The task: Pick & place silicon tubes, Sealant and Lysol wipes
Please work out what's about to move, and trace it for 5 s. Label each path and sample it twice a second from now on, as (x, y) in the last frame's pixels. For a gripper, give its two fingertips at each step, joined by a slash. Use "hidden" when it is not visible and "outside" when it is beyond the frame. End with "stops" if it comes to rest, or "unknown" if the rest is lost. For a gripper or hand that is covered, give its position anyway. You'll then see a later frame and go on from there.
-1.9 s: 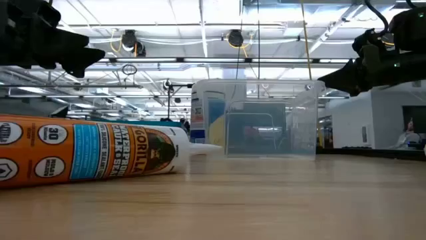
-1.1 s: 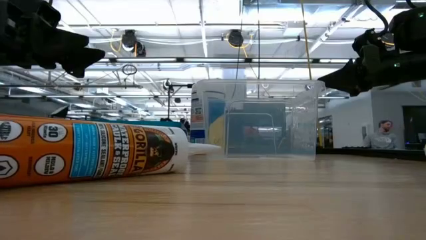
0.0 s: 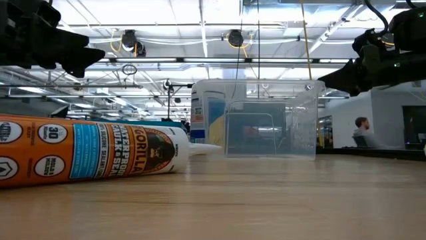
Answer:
robot's right gripper: (319, 88)/(319, 88) (319, 88)/(319, 88) (319, 88)/(319, 88) (319, 89)/(319, 89) (318, 79)/(318, 79) (318, 71)/(318, 71) outside outside outside outside outside

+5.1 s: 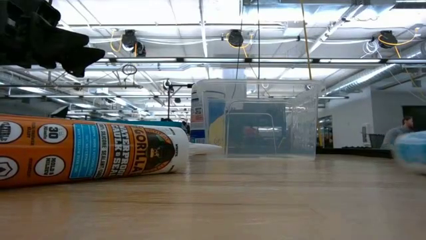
orange Gorilla sealant tube: (93, 151) (93, 151) (91, 151) (81, 150) (71, 149) (64, 148) stops
blue and white silicone tube: (414, 152) (352, 157) (227, 156) (146, 151) (97, 149) (84, 148) (87, 148) (93, 148) (101, 149) (111, 150) (121, 151)
blue and white silicone tube: hidden hidden (341, 164) (200, 159) (123, 156) (104, 155) (109, 155) (120, 156) (136, 157) (154, 157) (172, 159)
blue and white silicone tube: hidden hidden hidden (263, 153) (242, 153) (299, 152) (340, 150) (351, 149) stops
robot's right gripper: outside outside (388, 91)/(388, 91) outside (253, 52)/(251, 67) (228, 153)/(224, 149) (287, 101)/(281, 102) (362, 107)/(364, 106) (350, 146)/(353, 148) (369, 180)/(368, 173) (381, 182)/(379, 176)

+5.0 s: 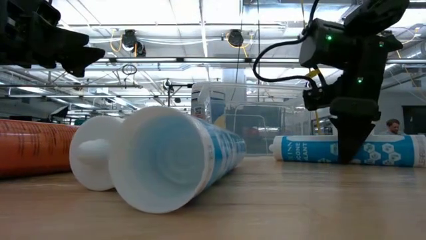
blue and white silicone tube: (121, 151) (131, 152) (142, 152) (155, 153) (169, 153) (192, 154) (221, 155) (258, 156) (313, 158) (364, 158) (385, 155)
blue and white silicone tube: (172, 159) (201, 160) (248, 162) (309, 163) (357, 161) (384, 158) (398, 155) (412, 152) (424, 149) hidden hidden
blue and white silicone tube: (351, 149) (357, 141) (357, 119) (327, 78) (300, 50) (270, 36) (237, 31) (194, 29) (165, 32) stops
robot's left gripper: (106, 52)/(91, 40) (106, 52)/(91, 40) (106, 52)/(91, 40) (106, 52)/(91, 40) (106, 52)/(91, 40) (106, 52)/(91, 40) (112, 57)/(107, 42) (122, 35)/(118, 18) (160, 9)/outside (171, 7)/outside (170, 6)/outside
robot's right gripper: (381, 182)/(379, 176) (398, 178)/(396, 176) (351, 123)/(351, 129) (310, 70)/(306, 76) (286, 30)/(275, 37) (276, 39)/(267, 45) (254, 23)/(247, 31) (180, 32)/(182, 38) (156, 34)/(159, 40) stops

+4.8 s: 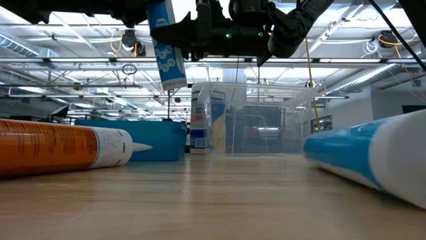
blue and white silicone tube: (379, 157) (393, 153) (403, 152) hidden hidden hidden hidden hidden hidden hidden hidden
blue and white silicone tube: (165, 33) (165, 33) (165, 35) (163, 32) (160, 32) (156, 37) (151, 41) (120, 85) (114, 103) hidden hidden
robot's left gripper: (170, 6)/outside (170, 5)/outside (170, 4)/outside (170, 3)/outside outside (162, 4)/outside (158, 20)/(161, 14) (133, 68)/(141, 61) (130, 90)/(139, 83) (128, 100)/(142, 92) (128, 99)/(142, 92)
robot's right gripper: (155, 33)/(158, 40) (155, 33)/(158, 40) (154, 35)/(160, 45) (154, 36)/(161, 48) (180, 50)/(181, 61) (233, 37)/(236, 46) (265, 23)/(264, 36) (265, 25)/(264, 38) (264, 26)/(264, 39) (263, 30)/(265, 42) (263, 30)/(265, 42)

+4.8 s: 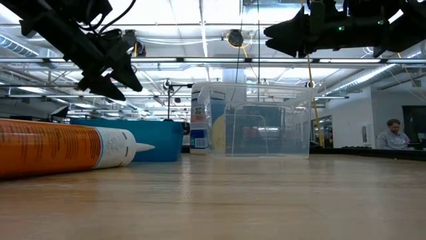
blue and white silicone tube: hidden hidden hidden hidden hidden hidden hidden hidden hidden (391, 154) (379, 154)
robot's left gripper: (128, 100)/(143, 91) (129, 99)/(142, 92) (142, 73)/(148, 67) (149, 49)/(149, 40) stops
robot's right gripper: (263, 30)/(265, 42) (263, 30)/(265, 42) (263, 35)/(265, 50) (270, 9)/(263, 25) outside/(315, 27) outside outside outside outside outside outside

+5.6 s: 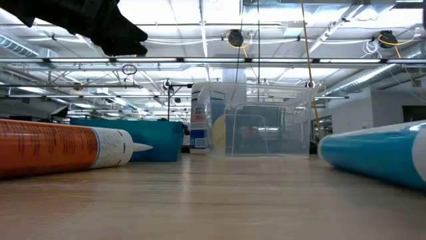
blue and white silicone tube: (385, 154) (393, 153) (404, 152) (409, 151) (410, 151) (412, 151) (412, 151) (412, 151) (409, 151) (403, 151) (396, 151)
robot's right gripper: outside outside (377, 89)/outside outside outside outside outside outside outside outside outside

